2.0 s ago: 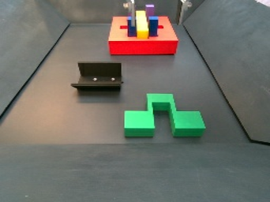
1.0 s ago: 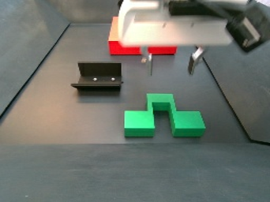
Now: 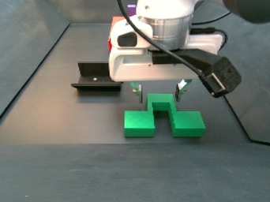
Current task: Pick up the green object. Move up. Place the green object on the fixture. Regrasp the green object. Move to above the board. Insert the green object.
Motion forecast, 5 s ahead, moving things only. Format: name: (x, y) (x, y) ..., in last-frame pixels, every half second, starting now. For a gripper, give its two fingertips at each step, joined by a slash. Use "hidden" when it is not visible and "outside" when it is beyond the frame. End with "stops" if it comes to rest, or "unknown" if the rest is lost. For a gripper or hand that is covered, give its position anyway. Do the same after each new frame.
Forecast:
green arch-shaped block: (164, 117) (163, 116) (162, 115) (164, 113) (162, 108) (166, 99) (161, 97) (144, 79) (130, 67) (117, 63) (104, 64)
gripper: (140, 99)/(174, 99) (150, 104)/(165, 103) (149, 102)/(164, 102) (149, 101)/(164, 100) (149, 98)/(164, 98) (152, 84)/(168, 84) (147, 85)/(163, 84) (132, 70)/(147, 70) (120, 52)/(135, 50) (105, 48)/(120, 47) (95, 49)/(111, 48)

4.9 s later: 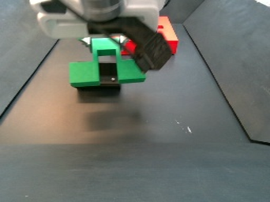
green arch-shaped block: (107, 65) (93, 59) (86, 60) (82, 63) (92, 67) (95, 69) stops
gripper: (97, 48)/(112, 48) (84, 34)/(101, 35) (72, 37)/(88, 39) (73, 43)/(87, 43) (82, 47)/(96, 47) (87, 52)/(101, 52) (83, 54)/(112, 53) (73, 33)/(107, 36) (63, 16)/(97, 22) (50, 12)/(83, 21) (39, 13)/(72, 23)

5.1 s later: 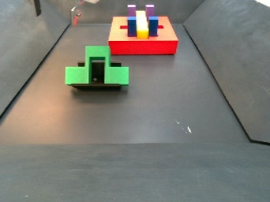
gripper: (36, 13)/(70, 24) (37, 12)/(72, 23) (56, 15)/(88, 25) (57, 28)/(90, 36) (66, 37)/(99, 42) (85, 40)/(117, 44) (78, 36)/(110, 41) (76, 34)/(108, 39) (73, 37)/(104, 41) (78, 31)/(108, 34) (74, 33)/(105, 36)

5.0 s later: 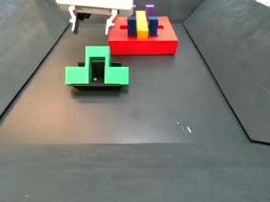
green arch-shaped block: (97, 70) (97, 70) (97, 70) (97, 70) (98, 69) (102, 68) (102, 68) (99, 68) (95, 56) (88, 11) hidden
gripper: (74, 33)/(105, 36) (74, 41)/(105, 43) (79, 45)/(110, 45) (84, 51)/(114, 50) (86, 57)/(116, 56) (95, 57)/(109, 56) (96, 57)/(109, 56) (93, 57)/(106, 57) (88, 49)/(102, 49) outside outside

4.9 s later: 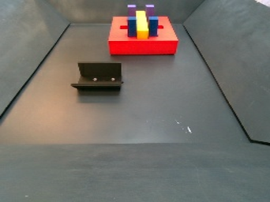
green arch-shaped block: hidden hidden hidden hidden hidden (127, 1) (128, 3) (133, 5) (138, 8) (140, 9) (140, 9)

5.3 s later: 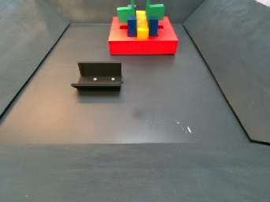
green arch-shaped block: (140, 9) (140, 11) (140, 13) (140, 14) (140, 15) (141, 15) stops
gripper: outside outside (132, 0)/outside (133, 3)/(143, 2) (133, 3)/(143, 2) (133, 3)/(144, 3) (136, 4)/(146, 4) stops

